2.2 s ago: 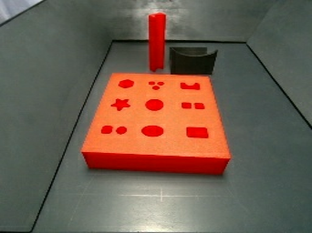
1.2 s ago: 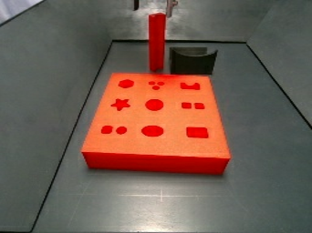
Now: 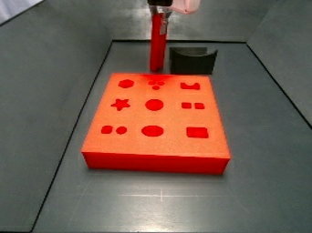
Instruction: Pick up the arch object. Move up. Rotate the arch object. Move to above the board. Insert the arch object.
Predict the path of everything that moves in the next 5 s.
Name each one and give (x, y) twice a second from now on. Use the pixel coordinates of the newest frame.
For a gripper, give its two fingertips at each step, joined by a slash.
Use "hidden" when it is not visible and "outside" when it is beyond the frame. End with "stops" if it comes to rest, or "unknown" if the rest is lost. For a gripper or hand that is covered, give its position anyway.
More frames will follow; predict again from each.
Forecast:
red arch peg: (158, 42) (159, 42) (160, 42) (152, 26) (144, 10) (136, 4) (137, 4) (137, 6) (136, 9) (137, 24) (138, 37)
gripper: (165, 35)/(156, 31) (165, 35)/(156, 30) (167, 34)/(157, 30) (168, 14)/(157, 11) outside outside outside outside outside (144, 12)/(130, 12) (145, 33)/(131, 32)

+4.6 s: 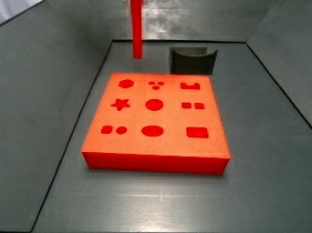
red arch peg: (137, 28) (138, 40) (138, 44) (138, 44) (138, 44) (138, 44) (138, 44) (138, 44) (138, 44) (139, 43) (146, 29)
gripper: (145, 17)/(130, 17) (152, 34)/(125, 33) (155, 18)/(122, 18) (153, 4)/(120, 3) (151, 7)/(123, 3) (147, 8)/(127, 2) (142, 9)/(131, 1) (137, 9)/(136, 1) (136, 21)/(137, 11) (137, 37)/(138, 30) (143, 21)/(145, 16)

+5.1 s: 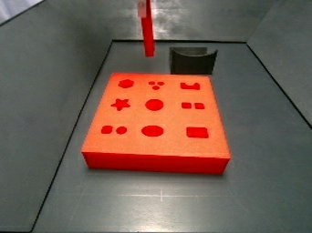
red arch peg: (147, 25) (153, 7) (157, 2) (158, 2) (156, 3) (153, 4) (151, 5) (146, 5) (147, 8) (168, 26) (188, 52)
gripper: (145, 16)/(146, 11) outside outside outside outside outside outside outside outside (188, 6)/(165, 6) (201, 41)/(181, 41)

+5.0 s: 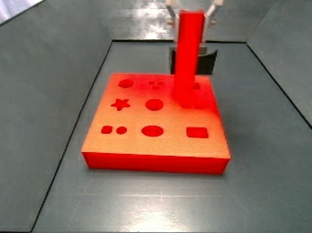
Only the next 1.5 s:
red arch peg: (188, 52) (199, 51) (191, 56) (189, 68)
gripper: (201, 41)/(181, 41) (215, 41)/(195, 41) (203, 47)/(183, 47) (200, 65)/(182, 65)

